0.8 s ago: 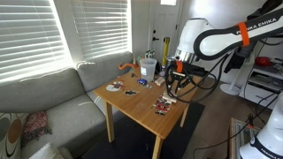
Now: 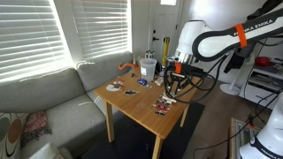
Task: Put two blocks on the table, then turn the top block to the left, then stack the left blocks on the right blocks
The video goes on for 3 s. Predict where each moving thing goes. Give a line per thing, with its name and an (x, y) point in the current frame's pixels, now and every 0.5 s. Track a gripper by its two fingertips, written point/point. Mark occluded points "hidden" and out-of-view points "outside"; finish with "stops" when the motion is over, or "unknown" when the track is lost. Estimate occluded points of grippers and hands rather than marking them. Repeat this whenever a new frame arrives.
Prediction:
gripper: (175, 93)/(170, 92) (175, 93)/(170, 92) (175, 93)/(169, 91) (177, 90)/(164, 86) (178, 83)/(164, 79) (186, 76)/(172, 76) (186, 68)/(174, 72)

